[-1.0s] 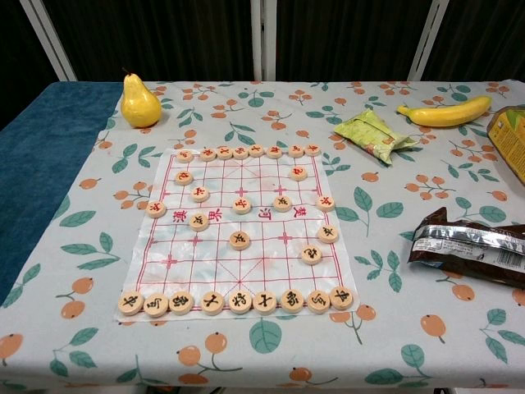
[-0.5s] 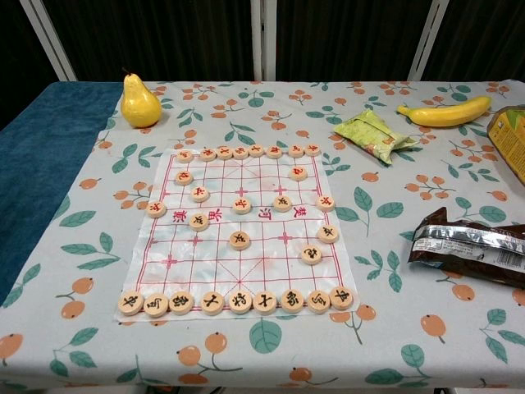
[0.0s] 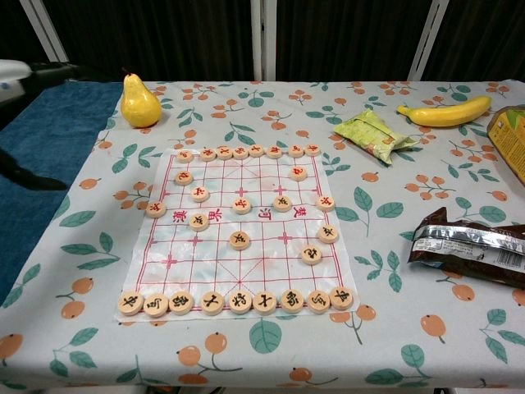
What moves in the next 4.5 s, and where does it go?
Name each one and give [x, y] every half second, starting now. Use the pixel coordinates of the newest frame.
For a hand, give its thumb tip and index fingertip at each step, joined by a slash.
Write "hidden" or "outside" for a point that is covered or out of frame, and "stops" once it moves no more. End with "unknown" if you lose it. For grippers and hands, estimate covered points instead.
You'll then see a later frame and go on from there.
round wooden chess piece with black character: [282, 204] [282, 204] [282, 204] [282, 204] [282, 204] [281, 203] [279, 198] [277, 188] [280, 187] [281, 187]
five-fingered robot hand: [65, 186]/[112, 80] [197, 201]/[228, 121] [249, 218]/[276, 143] [279, 212]/[298, 167] [285, 209]/[296, 182] [283, 213]/[291, 191] [279, 208]/[284, 189] [278, 197]/[282, 179] [281, 193]/[291, 175] [264, 164]/[280, 125]

